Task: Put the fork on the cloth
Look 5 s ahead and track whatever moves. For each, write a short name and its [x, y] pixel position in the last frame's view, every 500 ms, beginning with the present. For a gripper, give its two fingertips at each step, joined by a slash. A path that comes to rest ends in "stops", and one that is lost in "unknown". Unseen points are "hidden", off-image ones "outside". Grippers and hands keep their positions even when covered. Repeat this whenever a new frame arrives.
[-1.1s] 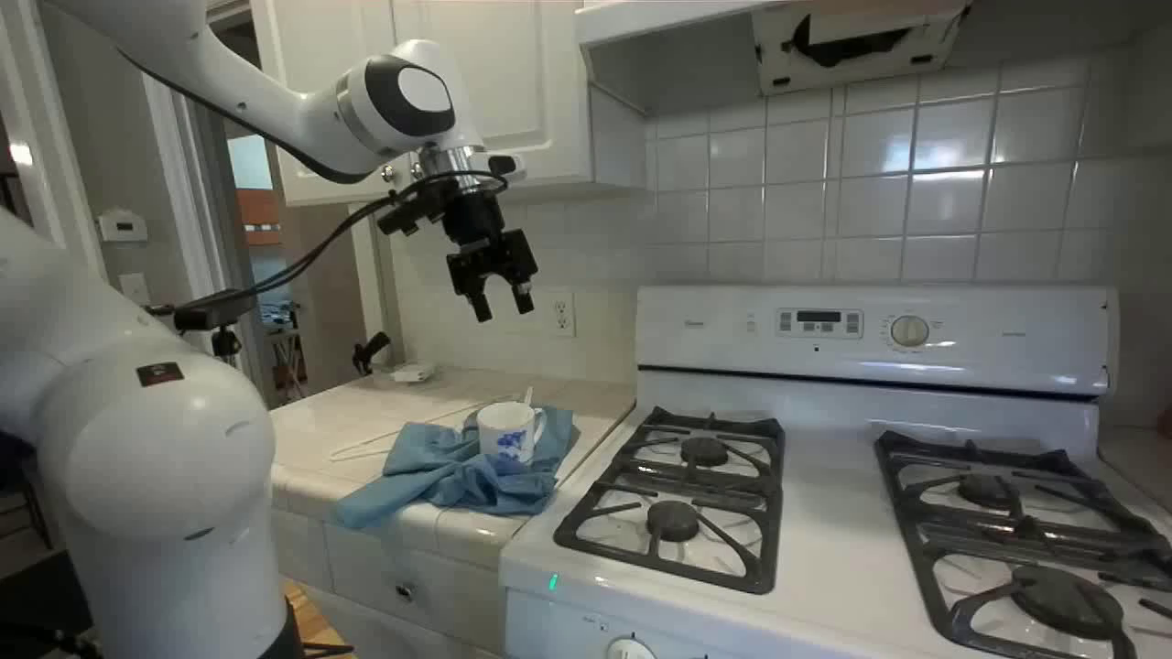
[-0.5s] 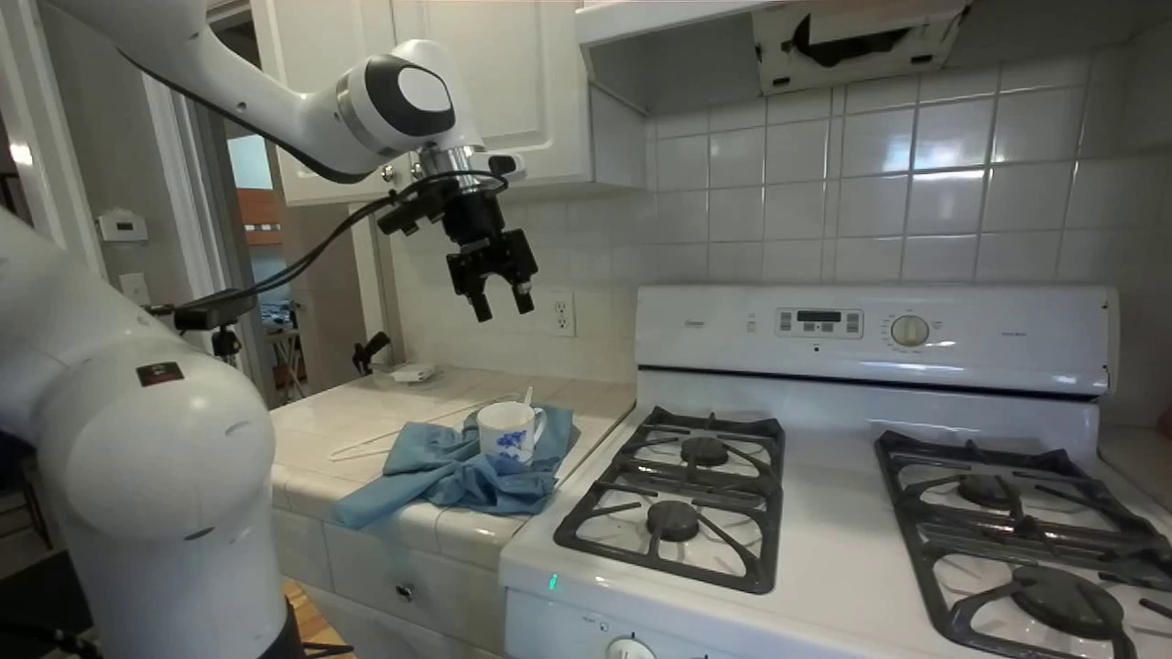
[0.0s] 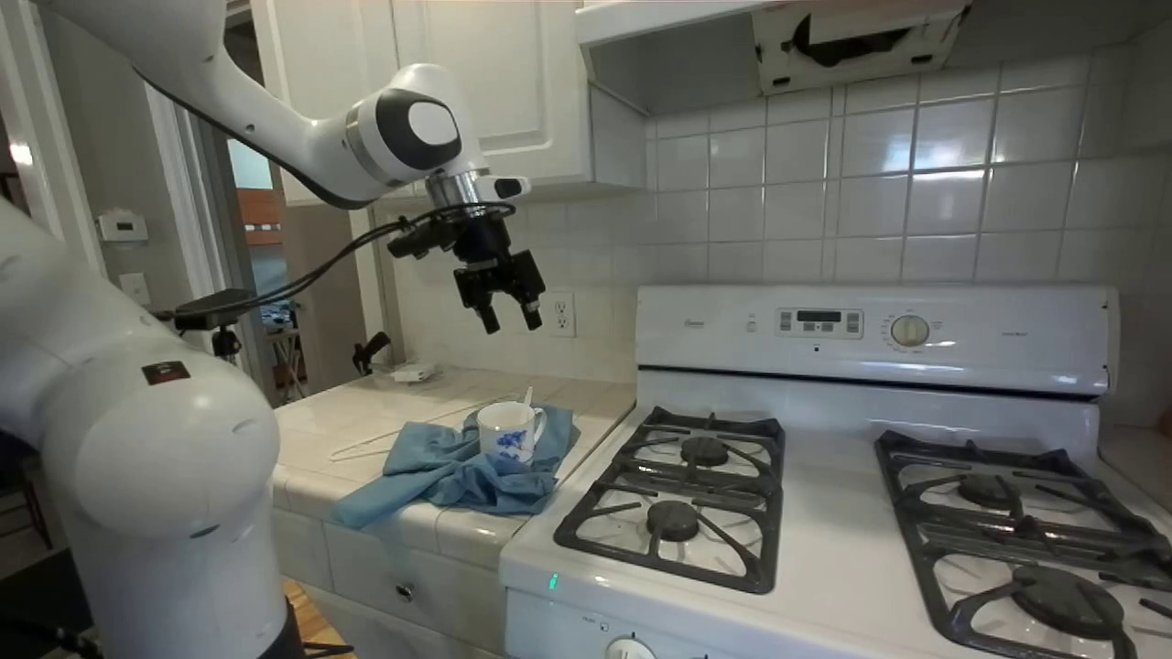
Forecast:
white plastic fork: [518, 421] [518, 421] [518, 421] [518, 421] [518, 421] [518, 421] [518, 421] [518, 421] [518, 421] [516, 407] [515, 376]
gripper: [535, 326]/[497, 331] [547, 355]/[504, 355] [545, 369]/[500, 368] [554, 367]/[510, 363] [546, 384]/[504, 376] [541, 390]/[507, 383] [534, 398]/[512, 393] [536, 398]/[520, 394] [531, 396]/[526, 395] [528, 386]/[524, 385] [516, 337]/[512, 336]

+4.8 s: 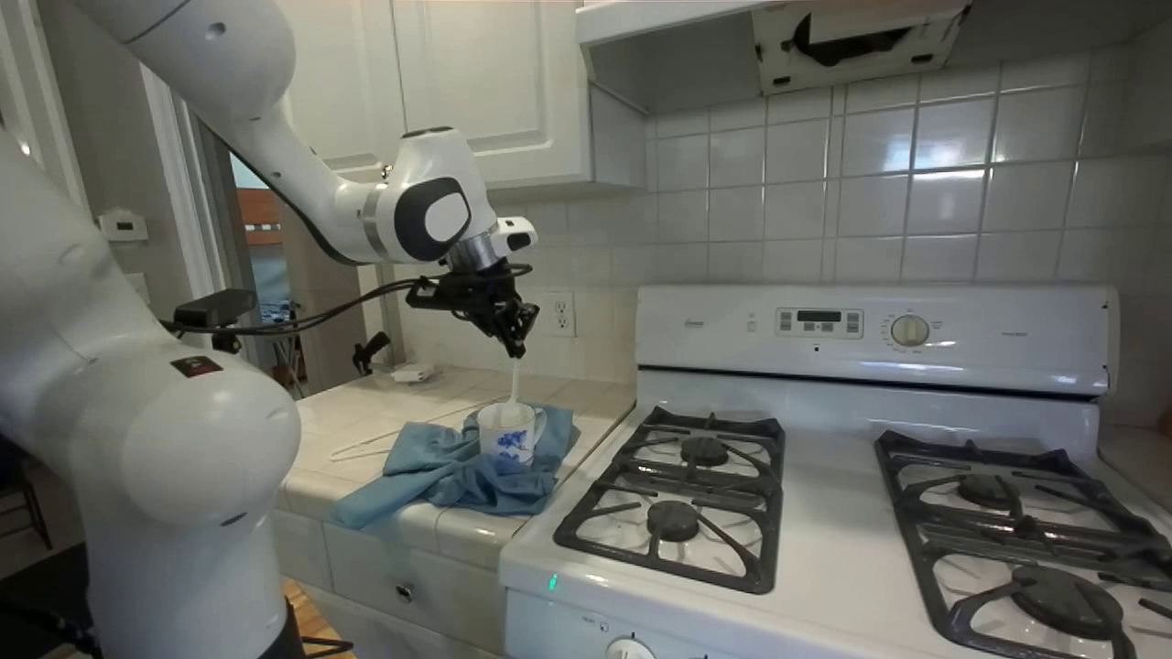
white plastic fork: [513, 390] [517, 354] [522, 344] [528, 372] [531, 392] [532, 406] [530, 413] [529, 417] stops
gripper: [520, 354]/[515, 354] [516, 313]/[512, 313] [521, 304]/[517, 304] [523, 341]/[519, 342] [514, 364]/[510, 365] [525, 383]/[521, 385] [515, 392]/[511, 393] [510, 399]/[502, 402] [514, 377]/[482, 384] [516, 341]/[473, 345] [503, 305]/[464, 304]

